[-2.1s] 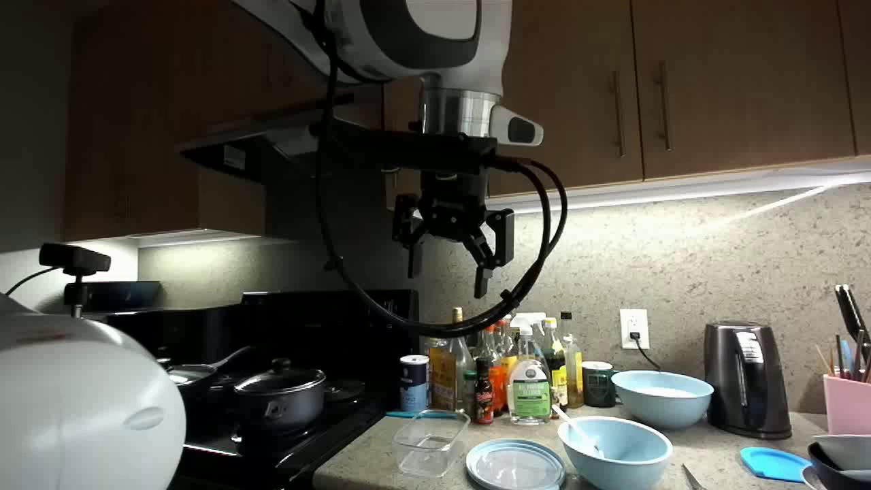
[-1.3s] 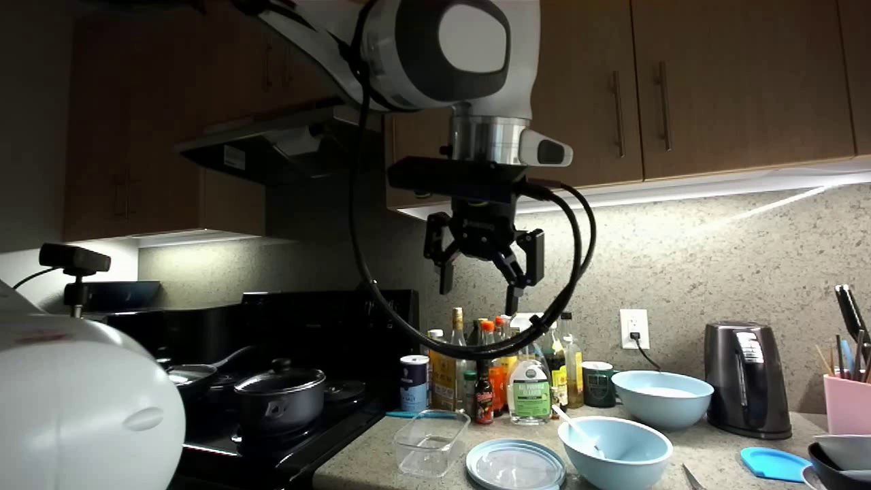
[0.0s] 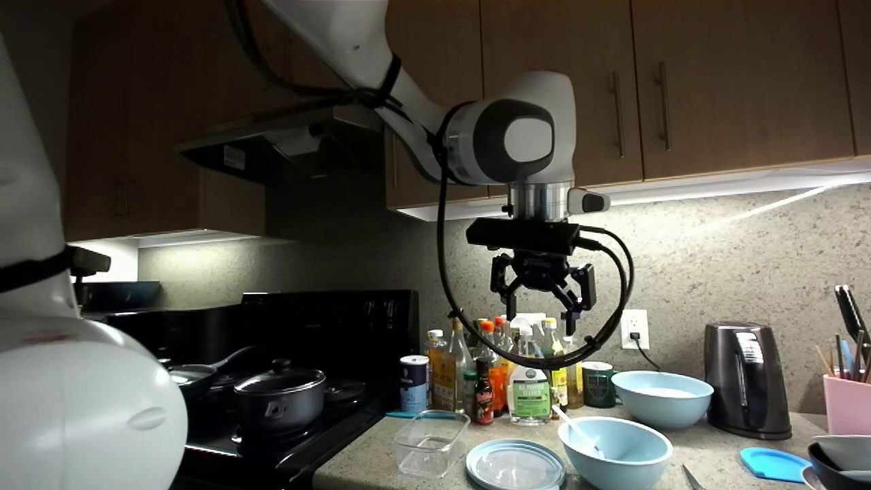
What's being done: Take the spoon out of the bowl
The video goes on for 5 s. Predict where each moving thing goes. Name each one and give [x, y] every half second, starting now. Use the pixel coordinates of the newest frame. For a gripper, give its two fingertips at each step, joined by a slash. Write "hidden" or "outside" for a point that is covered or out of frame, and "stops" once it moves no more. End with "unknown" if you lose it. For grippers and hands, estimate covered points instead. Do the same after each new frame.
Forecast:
gripper: [568, 334]/[514, 321] [559, 336]/[514, 325] [577, 374]/[528, 363] [585, 383]/[534, 370] [579, 399]/[529, 384] [578, 416]/[532, 397] [581, 418]/[534, 401] [590, 433]/[546, 419] [590, 424]/[547, 412] [584, 425]/[542, 412] [583, 430]/[542, 416]

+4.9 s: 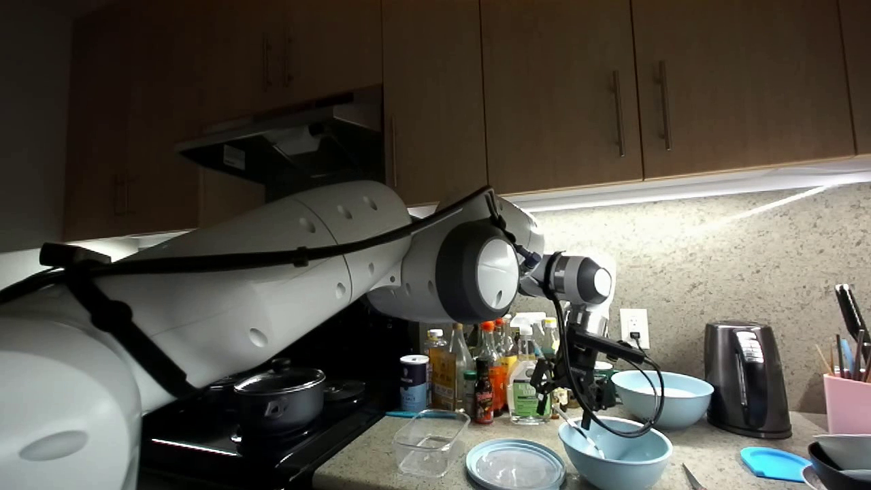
gripper: [584, 429]/[542, 416] [583, 433]/[541, 419] [577, 433]/[546, 423] [566, 427]/[556, 424] [569, 427]/[555, 422] [574, 425]/[545, 416] [574, 423]/[535, 411] [563, 406]/[522, 393] [563, 390]/[522, 378] [574, 411]/[540, 396] [567, 410]/[541, 398]

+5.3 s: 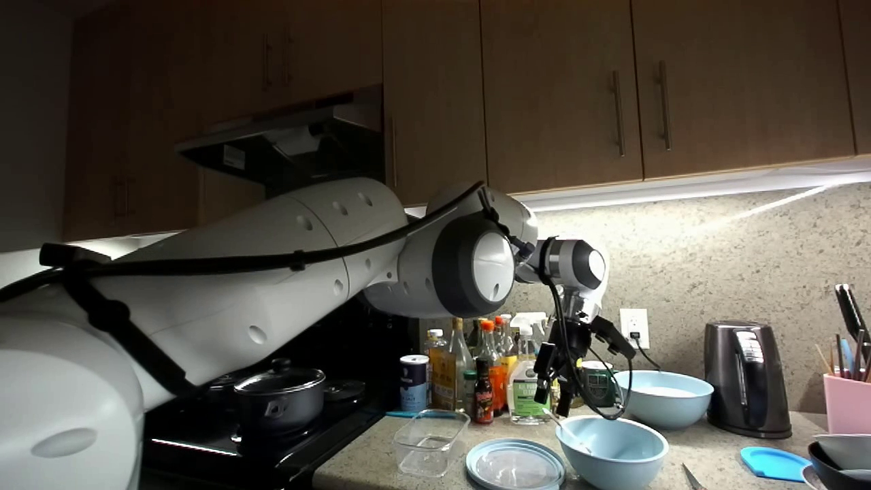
metal spoon: [573, 438] [572, 437] [572, 435] [576, 435] [579, 437] [580, 438] [580, 438] [591, 443] stops
light blue bowl: [612, 453] [612, 453] [612, 453] [612, 453] [613, 453] [614, 453] [614, 453] [628, 457] stops
gripper: [562, 417]/[540, 404] [549, 420]/[530, 407] [544, 418]/[526, 407] [545, 401]/[523, 394] [555, 407]/[529, 400] [564, 424]/[537, 415] [564, 426]/[536, 417] [565, 423]/[537, 415] [568, 424]/[540, 415] [577, 429]/[553, 421] [570, 431]/[560, 428]

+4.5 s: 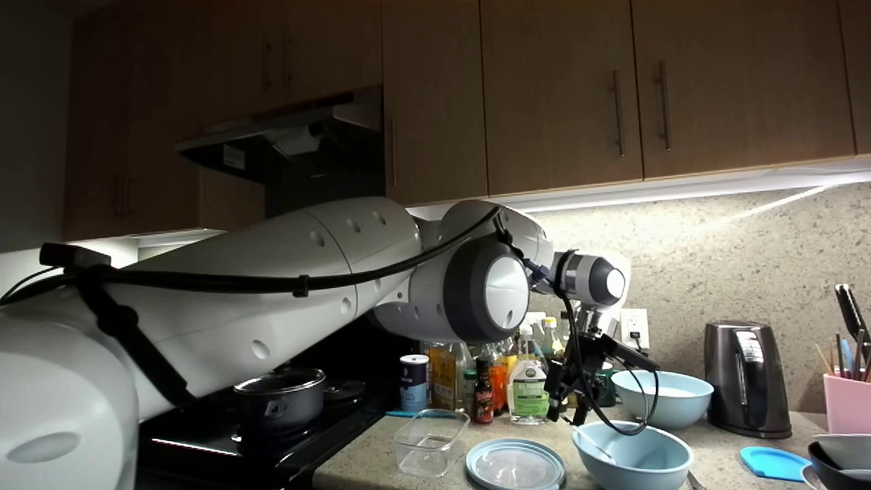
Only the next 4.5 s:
metal spoon: [595, 445] [596, 445] [597, 445] [578, 436] [541, 423] [502, 421] [512, 438] [517, 455] [520, 470] [520, 470]
gripper: [577, 429]/[552, 421] [571, 431]/[559, 428] [565, 429]/[560, 427] [555, 413]/[551, 412] [502, 401]/[497, 399] [469, 407]/[465, 406] [481, 422]/[477, 420] [486, 429]/[480, 425] [498, 427]/[479, 418] [513, 403]/[485, 392]

